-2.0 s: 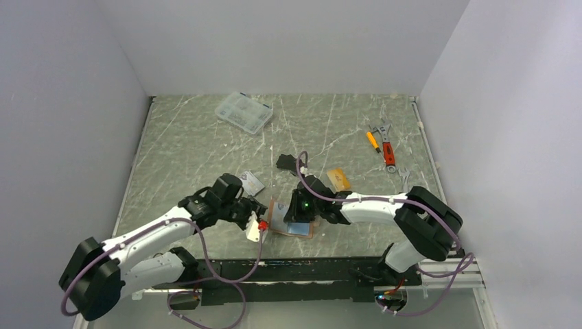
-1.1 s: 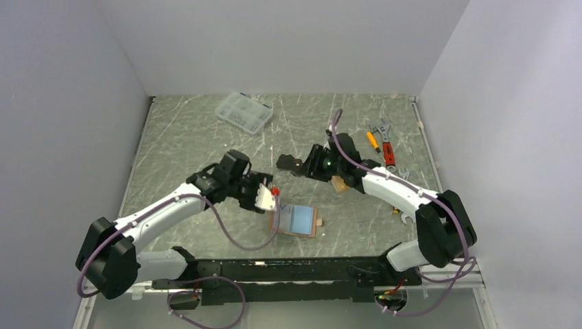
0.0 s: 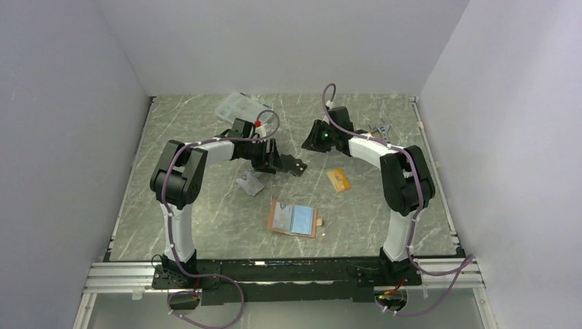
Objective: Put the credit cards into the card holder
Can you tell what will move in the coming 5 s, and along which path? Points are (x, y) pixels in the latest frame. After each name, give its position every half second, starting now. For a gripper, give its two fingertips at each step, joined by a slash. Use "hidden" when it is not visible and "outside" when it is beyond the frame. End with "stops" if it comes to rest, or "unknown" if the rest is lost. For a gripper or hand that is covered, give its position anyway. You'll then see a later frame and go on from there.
robot's right gripper: (303, 146)/(307, 148) (294, 151)/(295, 152) (293, 157)/(294, 157) (291, 164)/(291, 164) (284, 171)/(285, 171) (291, 164)/(292, 165) (292, 164)/(293, 164) (289, 165)/(289, 165) (288, 166)/(289, 166) (291, 161)/(294, 163) (295, 152)/(299, 154)

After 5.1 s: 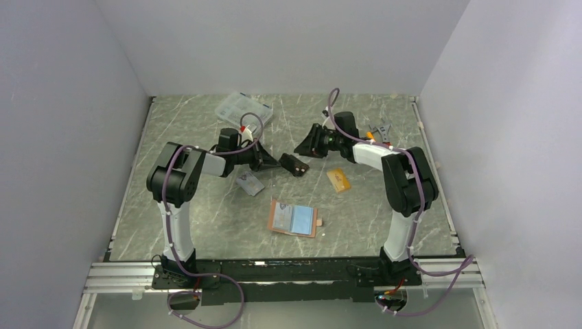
black credit card: (293, 164) (297, 162) (301, 160) (298, 161) (296, 163) (294, 163) (289, 159) (288, 159) (290, 160) (298, 178) (310, 205)
robot's left gripper: (281, 165)/(281, 165) (285, 159)/(285, 159) (289, 159)/(289, 159) (288, 156)/(288, 156) (285, 157)/(285, 157) (282, 154)/(286, 152) (284, 156)/(285, 155) (284, 152)/(284, 152) (283, 154)/(283, 154) (280, 163)/(283, 163) (276, 200)/(280, 202)
robot's right gripper: (295, 151)/(299, 153) (299, 147)/(302, 148) (297, 151)/(298, 151) (297, 155)/(297, 155) (295, 157)/(295, 157) (294, 161)/(295, 161) (289, 153)/(289, 153) (292, 146)/(292, 146) (287, 156)/(288, 156) (297, 189)/(297, 189) (311, 224)/(311, 225)

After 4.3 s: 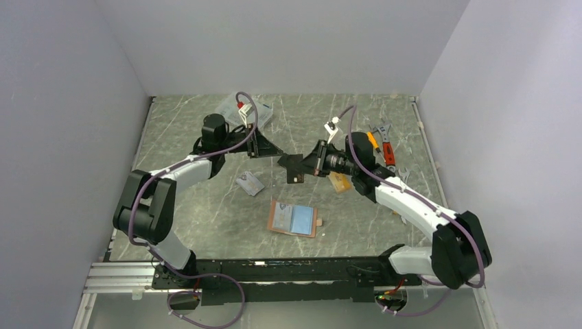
black credit card: (295, 169) (306, 196) (318, 223) (318, 226) (317, 227) (313, 225) (303, 221) (294, 217) (298, 215) (302, 209) (303, 208)
robot's left gripper: (282, 154)/(283, 153) (278, 194)/(281, 196) (274, 205)/(278, 208) (274, 207)/(277, 209) (274, 207)/(277, 209) (273, 207)/(277, 208) (273, 206)/(277, 208) (269, 199)/(272, 202) (274, 202)/(274, 208) (274, 217)/(272, 223) (275, 228)/(274, 232)
robot's right gripper: (293, 168)/(293, 168) (309, 224)/(309, 224) (317, 222)/(317, 222) (316, 225)/(316, 225) (315, 225)/(315, 226) (314, 225)/(314, 225) (303, 218)/(303, 218) (292, 216)/(292, 216) (293, 216)/(293, 216) (297, 209)/(297, 209) (301, 206)/(301, 206)

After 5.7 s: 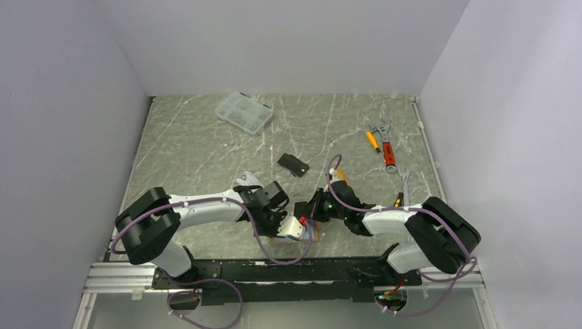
robot's right gripper: (298, 213)/(299, 213) (297, 215)/(298, 215) (298, 216)/(298, 216) (297, 217)/(297, 217) (296, 216)/(296, 216) (294, 220)/(294, 220) (296, 224)/(296, 224) (291, 225)/(291, 225) (290, 226)/(291, 226) (278, 222)/(291, 226) (279, 222)/(294, 226)

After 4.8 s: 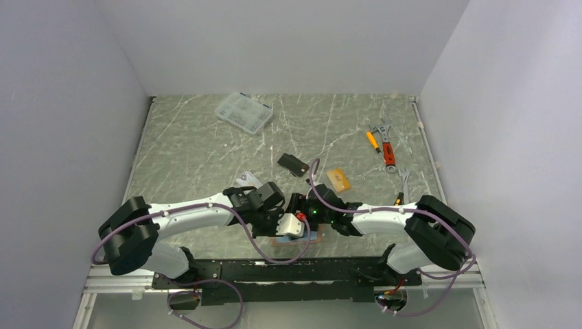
robot's left gripper: (272, 235)/(272, 235) (281, 240)/(281, 240) (283, 238)/(283, 238) (283, 238)/(283, 238) (283, 241)/(283, 241) (283, 241)/(283, 241) stops
robot's right gripper: (279, 223)/(294, 226) (280, 221)/(293, 226) (284, 220)/(296, 225) (285, 220)/(299, 225) (292, 221)/(305, 226) (303, 229)/(308, 230) (309, 232)/(309, 232) (310, 230)/(310, 230) (308, 227)/(308, 227) (305, 229)/(305, 229) (303, 231)/(303, 231)

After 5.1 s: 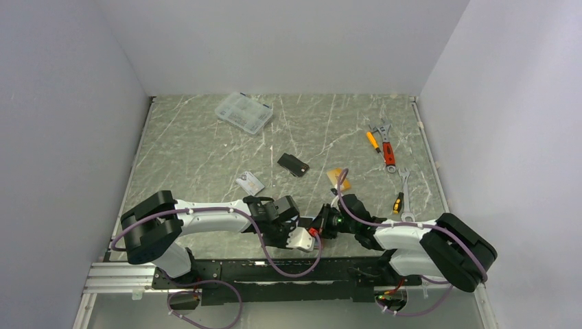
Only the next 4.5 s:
black credit card: (305, 228) (304, 229) (303, 229) (302, 230) (300, 230) hidden hidden hidden (293, 233) (291, 233)
robot's left gripper: (279, 246)/(279, 246) (278, 247)/(278, 247) (277, 247)/(277, 247) (276, 248)/(276, 248) (276, 248)/(276, 248) (275, 248)/(275, 248) (275, 248)/(275, 248) (271, 234)/(271, 234) stops

